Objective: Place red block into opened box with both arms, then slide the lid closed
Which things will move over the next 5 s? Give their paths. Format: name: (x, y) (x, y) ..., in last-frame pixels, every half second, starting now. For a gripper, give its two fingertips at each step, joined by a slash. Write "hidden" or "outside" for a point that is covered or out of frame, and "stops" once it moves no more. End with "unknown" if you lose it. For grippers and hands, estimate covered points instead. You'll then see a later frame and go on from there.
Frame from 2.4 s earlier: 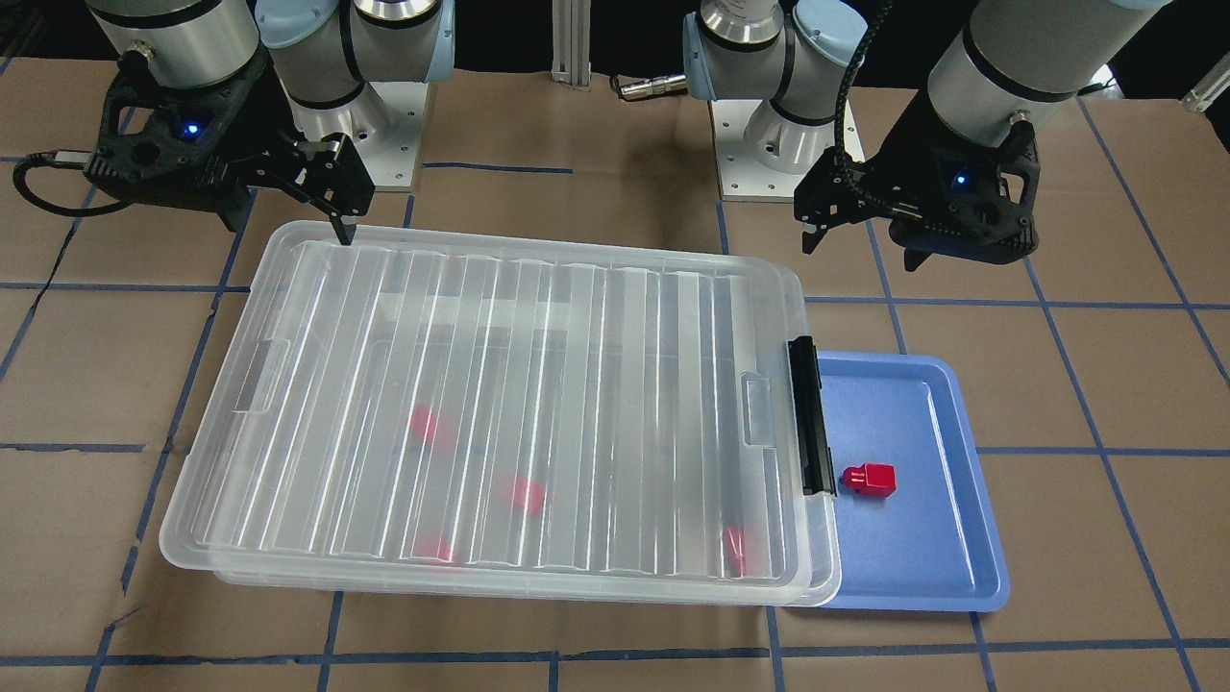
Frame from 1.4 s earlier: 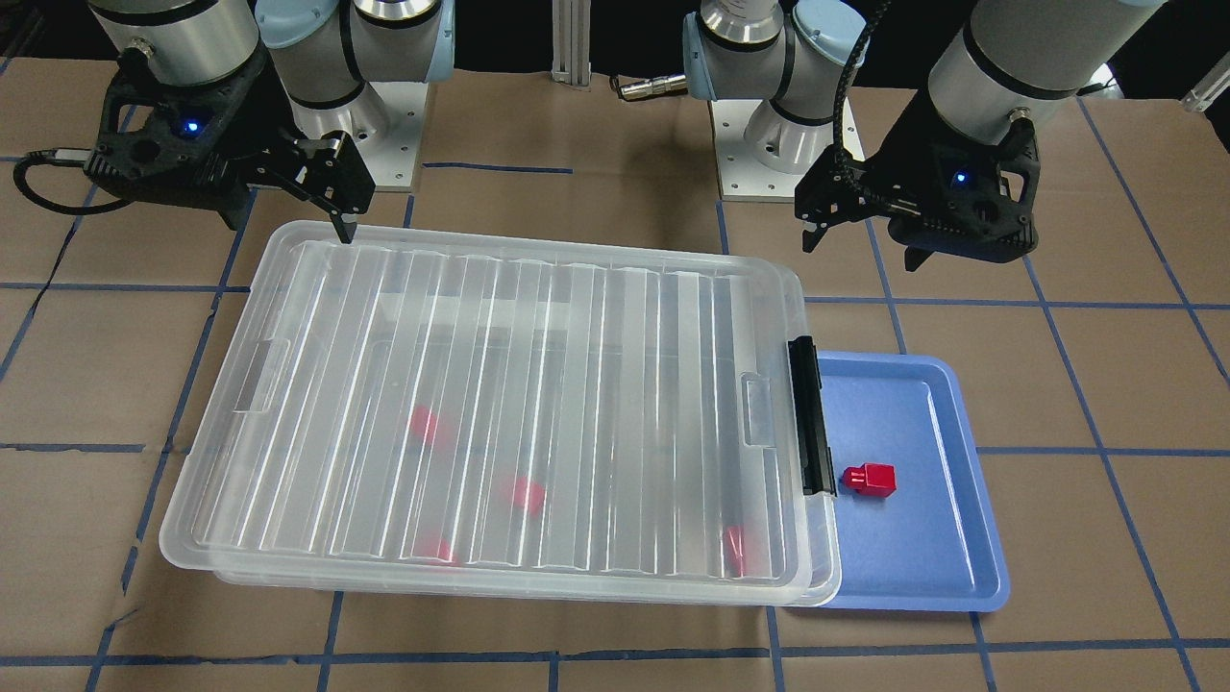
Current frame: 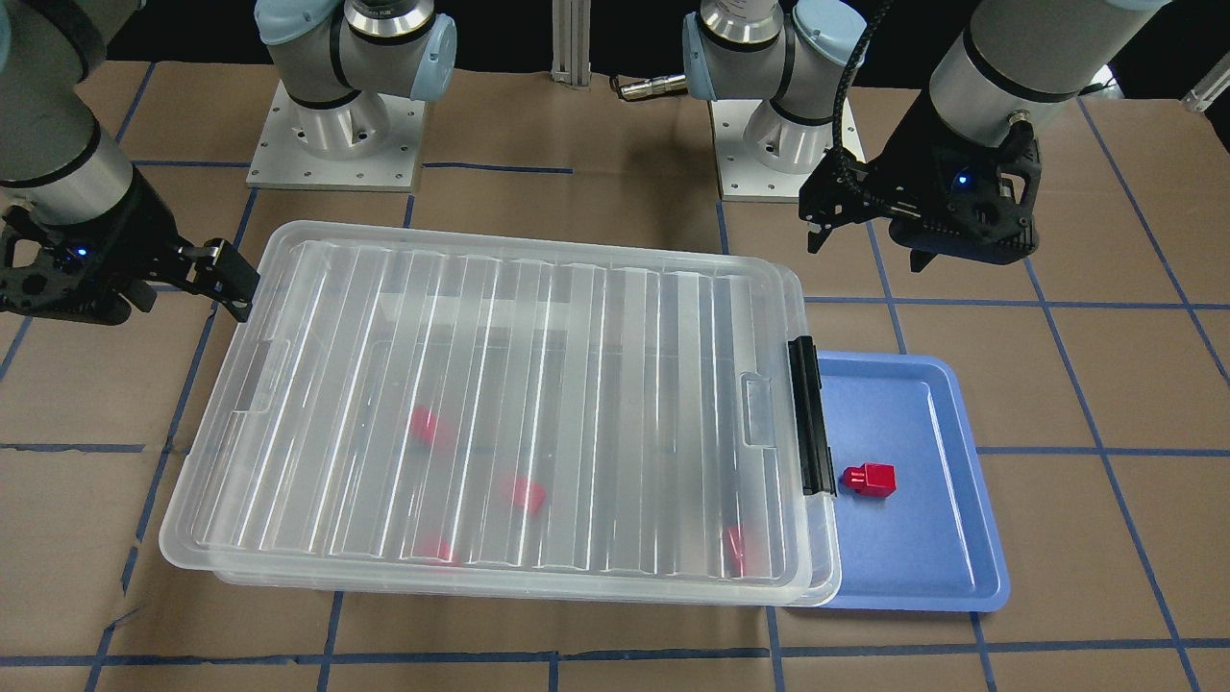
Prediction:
clear plastic box lid: (513, 404) (513, 404) (513, 404) (495, 403) (466, 403) (436, 402) (403, 400) (370, 399) (351, 397) (344, 397) (338, 396)
robot's left gripper: (908, 263)/(815, 245) (909, 264)/(815, 246) (910, 263)/(816, 246) (910, 263)/(816, 246) (910, 264)/(816, 246) (910, 264)/(816, 246) (910, 264)/(816, 246) (910, 264)/(816, 246) (909, 272)/(817, 244) (936, 291)/(854, 238) (966, 312)/(902, 241)
robot's right gripper: (242, 312)/(153, 302) (258, 338)/(173, 331) (261, 343)/(178, 334) (247, 345)/(163, 335) (215, 348)/(128, 341) (178, 344)/(90, 339) (141, 338)/(52, 335) (107, 334)/(17, 331) (85, 328)/outside (69, 320)/outside (143, 296)/(37, 289)

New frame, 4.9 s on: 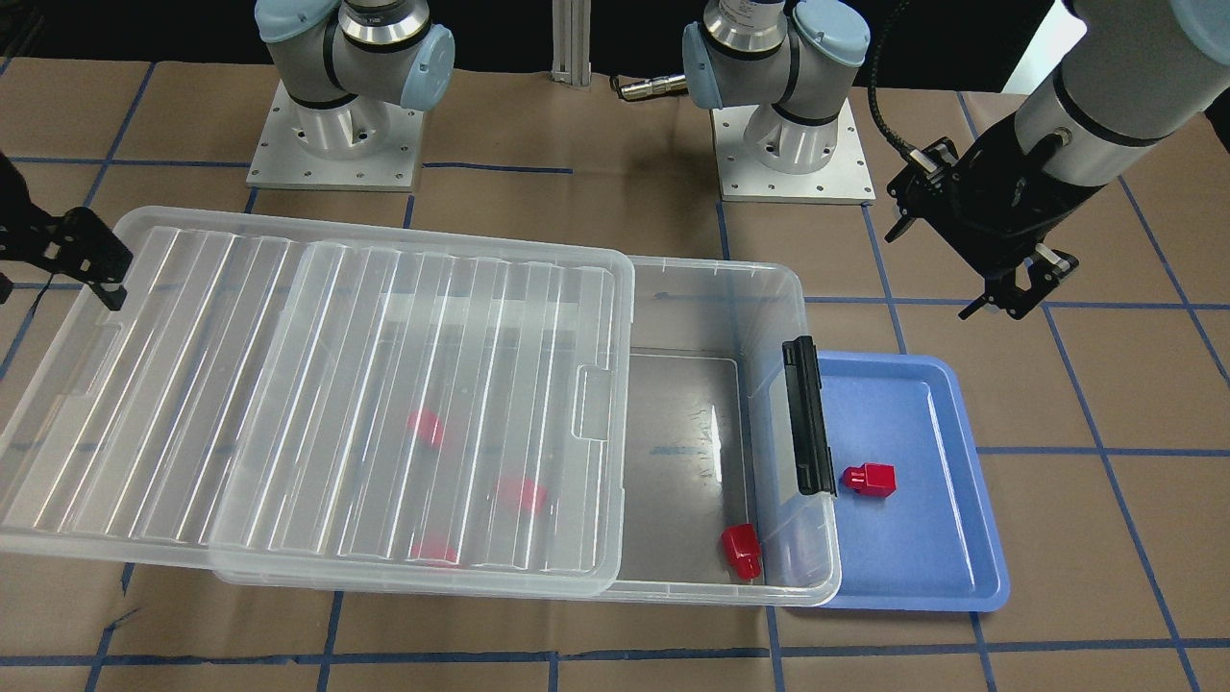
red block: (869, 479) (869, 479) (869, 479) (869, 479) (869, 479) (869, 479) (869, 479) (869, 479) (877, 457) (890, 418) (887, 385)
robot's left gripper: (960, 308)/(893, 239) (962, 333)/(920, 256) (941, 390)/(913, 317) (918, 437)/(896, 369) (922, 468)/(899, 401) (904, 489)/(885, 422) (890, 500)/(873, 435) (880, 493)/(869, 448) (882, 484)/(876, 459) (904, 453)/(897, 426) (910, 395)/(903, 366)
robot's right gripper: (117, 304)/(13, 297) (303, 259)/(197, 252) (359, 253)/(257, 248) (348, 256)/(244, 251) (344, 255)/(241, 249) (322, 260)/(220, 251) (318, 257)/(214, 248) (333, 251)/(229, 245) (340, 257)/(237, 251) stops

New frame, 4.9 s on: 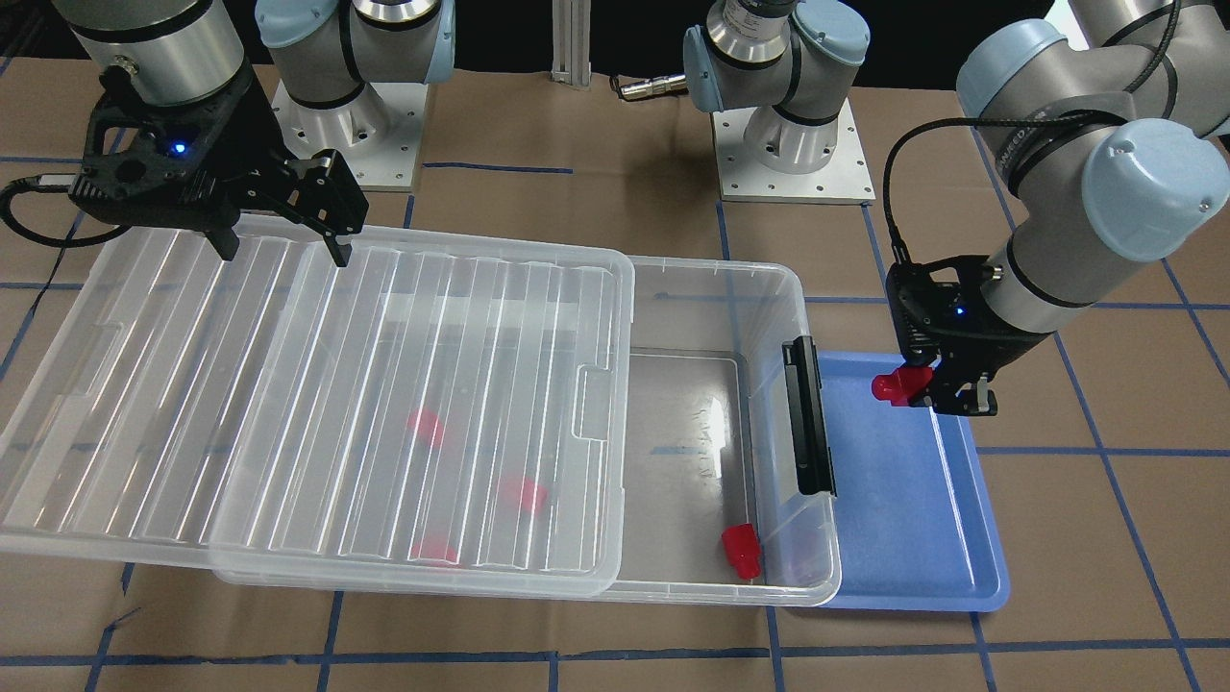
red block: (901, 386) (830, 377) (769, 378) (733, 399) (714, 418) (706, 434) (700, 446) stops
robot's left gripper: (914, 405)/(907, 377) (859, 382)/(853, 353) (760, 393)/(756, 364) (738, 408)/(734, 381) (723, 435)/(719, 409) (713, 452)/(710, 427) (709, 459)/(705, 432) (719, 474)/(709, 415) (739, 441)/(725, 376) (773, 389)/(743, 318) (806, 365)/(741, 302)
robot's right gripper: (340, 258)/(238, 252) (340, 258)/(238, 251) (339, 258)/(237, 252) (338, 258)/(236, 252) (339, 258)/(236, 252) (339, 258)/(236, 251) (339, 258)/(237, 251) (338, 258)/(236, 252) (301, 266)/(195, 266) (138, 292)/(30, 297) (31, 313)/outside

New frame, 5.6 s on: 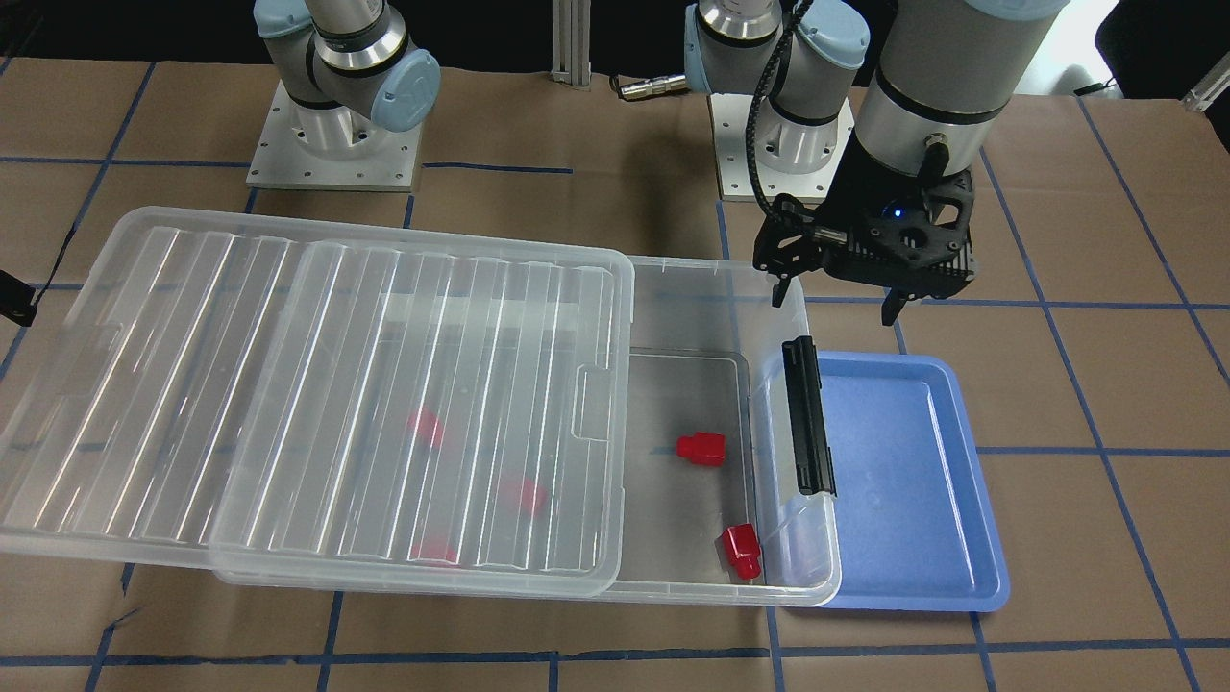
clear plastic box lid: (338, 396) (338, 396) (353, 397) (378, 399) (405, 400) (431, 401) (457, 401) (480, 402) (496, 403) (506, 404) (513, 404)
robot's left gripper: (877, 320)/(778, 301) (904, 300)/(806, 299) stops
robot's right gripper: (26, 318)/outside (48, 319)/outside (73, 329)/outside (109, 328)/(30, 325) (140, 328)/(62, 328) (162, 328)/(82, 331) (190, 323)/(112, 329) (213, 323)/(135, 332) (230, 323)/(153, 334) (243, 325)/(168, 338) (201, 310)/(115, 322)

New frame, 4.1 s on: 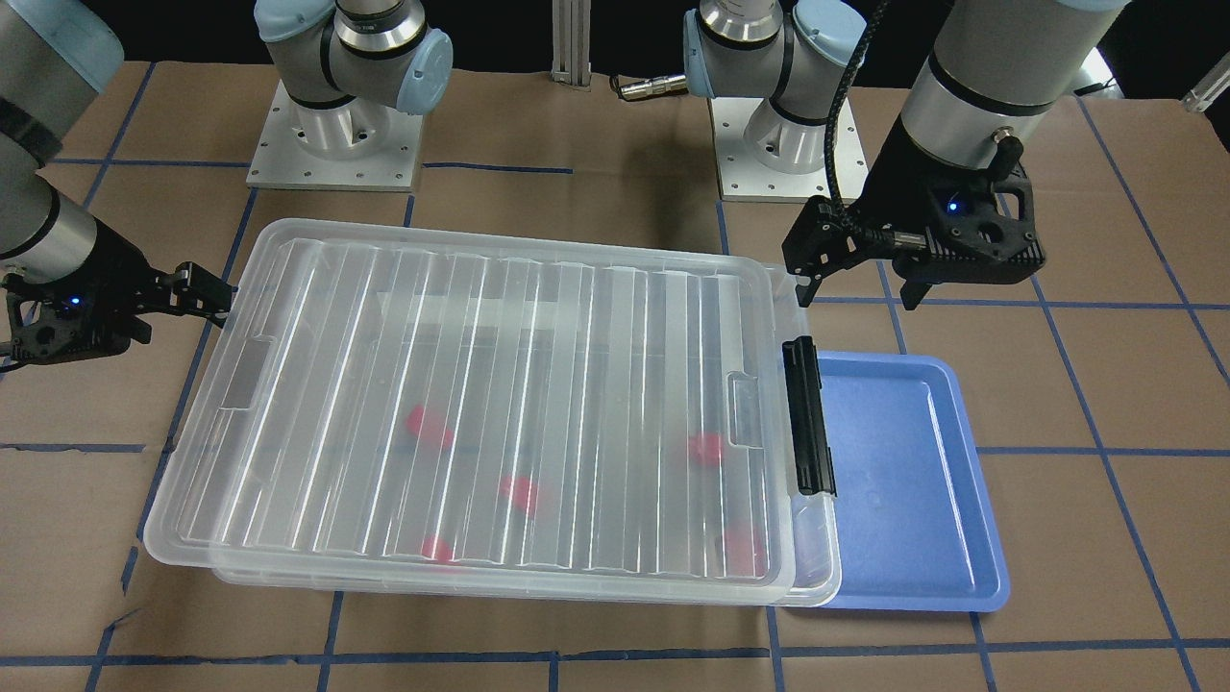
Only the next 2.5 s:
robot's right gripper: (232, 323)/(155, 335) (242, 325)/(166, 338) (196, 304)/(108, 315) (232, 242)/(132, 246) (349, 212)/(249, 209) (355, 218)/(257, 211)

